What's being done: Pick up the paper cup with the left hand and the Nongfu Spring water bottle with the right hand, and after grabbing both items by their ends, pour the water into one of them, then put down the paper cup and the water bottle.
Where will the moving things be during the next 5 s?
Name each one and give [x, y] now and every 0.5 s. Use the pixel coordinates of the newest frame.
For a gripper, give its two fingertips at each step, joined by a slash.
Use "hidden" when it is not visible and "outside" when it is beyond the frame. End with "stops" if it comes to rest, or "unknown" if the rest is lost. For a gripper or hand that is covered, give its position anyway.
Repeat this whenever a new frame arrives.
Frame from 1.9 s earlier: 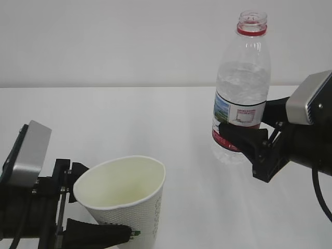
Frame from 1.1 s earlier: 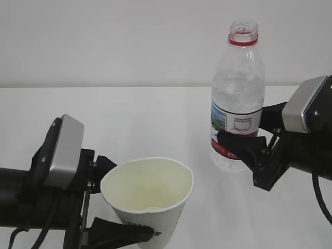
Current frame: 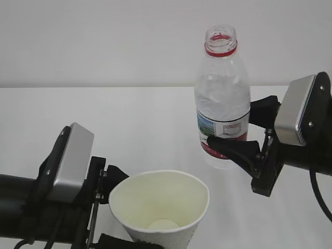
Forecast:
white paper cup: [160, 213] [160, 203] [160, 197] [160, 193] [160, 191] [160, 184] [159, 180] stops
clear plastic water bottle with red and white label: [223, 101] [215, 94] [216, 94] [217, 92] [218, 91] [216, 87] [215, 88] [212, 93] [211, 92] [211, 96] [212, 95]
robot's left gripper: [157, 202]/[160, 247] [157, 194]/[161, 236] [157, 187]/[163, 228] [157, 183]/[163, 223] [157, 181]/[164, 220] [156, 174]/[164, 212] [156, 171]/[164, 208] stops
robot's right gripper: [212, 138]/[225, 113] [209, 131]/[220, 103] [214, 128]/[224, 98] [218, 120]/[228, 89] [220, 116]/[230, 85] [220, 105]/[231, 74] [220, 105]/[229, 73] [219, 104]/[225, 73] [221, 98]/[225, 66] [222, 98]/[224, 66] [223, 97]/[225, 66]

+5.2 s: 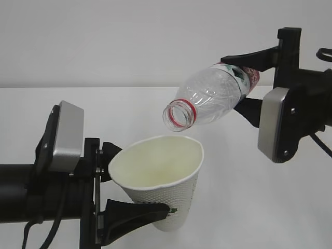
white paper cup: [159, 179] [159, 179] [160, 178] [160, 178] [160, 184] stops
clear plastic water bottle with red and white label: [213, 95] [215, 90] [215, 88] [215, 85] stops
robot's left gripper: [156, 171]/[164, 206] [156, 170]/[164, 206] [157, 169]/[165, 205] [157, 170]/[165, 206] [157, 173]/[165, 210] [157, 175]/[164, 213] stops
robot's right gripper: [224, 94]/[226, 62] [227, 82]/[230, 50] [228, 83]/[229, 51] [228, 79]/[229, 48] stops

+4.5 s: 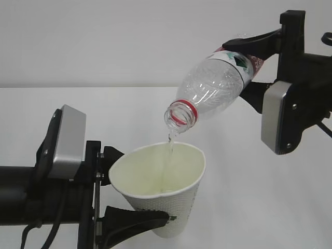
clear plastic water bottle with red and white label: [215, 85] [215, 85] [215, 85] [215, 85] [215, 85] [215, 82] [214, 78] [214, 78] [214, 78] [214, 77] [214, 72]
robot's right gripper: [229, 79]/[229, 48] [229, 79]/[229, 48] [229, 79]/[229, 48] [229, 79]/[229, 48] [229, 78]/[229, 47] [229, 76]/[229, 44] [229, 72]/[229, 40] [229, 72]/[229, 40] [229, 72]/[229, 40] [229, 72]/[229, 40] [229, 66]/[229, 34]

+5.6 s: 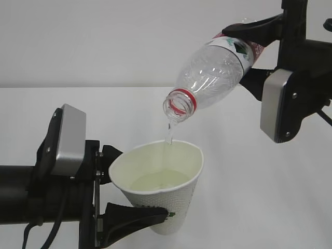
clear plastic water bottle with red and white label: [214, 72] [214, 72] [214, 72] [214, 72] [214, 72] [214, 72] [214, 68] [213, 58] [213, 55] [213, 49] [214, 45]
robot's right gripper: [229, 66]/[229, 34] [229, 66]/[229, 34] [229, 66]/[229, 34] [229, 66]/[229, 34] [229, 66]/[229, 34] [229, 66]/[229, 34] [229, 66]/[229, 34] [229, 52]/[229, 18] [229, 51]/[229, 18] [230, 42]/[231, 7] [230, 40]/[231, 5]

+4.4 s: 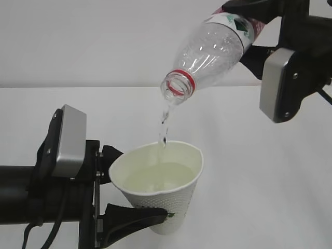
clear plastic water bottle with red and white label: [213, 49] [214, 46] [214, 42] [214, 38] [213, 30] [216, 18] [222, 9] [225, 2] [228, 0] [231, 0] [231, 0]
robot's right gripper: [229, 45]/[230, 11] [230, 40]/[231, 5] [230, 40]/[232, 5] [229, 40]/[232, 4] [227, 40]/[234, 3] [223, 38]/outside [221, 37]/outside [219, 37]/[236, 3] [217, 37]/[236, 7] [217, 36]/[236, 9] [215, 36]/[235, 12]

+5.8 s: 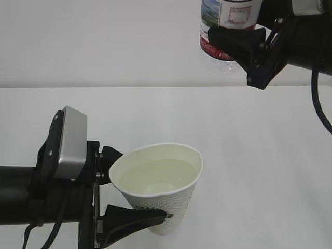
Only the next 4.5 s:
white paper cup: [158, 184] [158, 184] [158, 184] [158, 184] [158, 184] [158, 184] [158, 184] [158, 184] [157, 183] [155, 171]
clear plastic water bottle with red and white label: [232, 0] [233, 6] [233, 15] [266, 30] [298, 43] [315, 49] [317, 48] [315, 51] [308, 61] [308, 63]
robot's left gripper: [154, 174]/[162, 210] [154, 174]/[162, 210] [154, 174]/[162, 210] [154, 174]/[162, 210] [154, 174]/[162, 210] [154, 174]/[162, 210] [154, 174]/[162, 210] [154, 174]/[162, 210] [154, 173]/[162, 209] [152, 165]/[162, 198]
robot's right gripper: [215, 36]/[235, 12] [216, 45]/[235, 24] [215, 50]/[235, 34] [249, 55]/[271, 47] [278, 73]/[303, 66] [297, 76]/[322, 71] [297, 76]/[322, 71] [296, 75]/[321, 70] [287, 90]/[309, 86] [287, 88]/[310, 84]

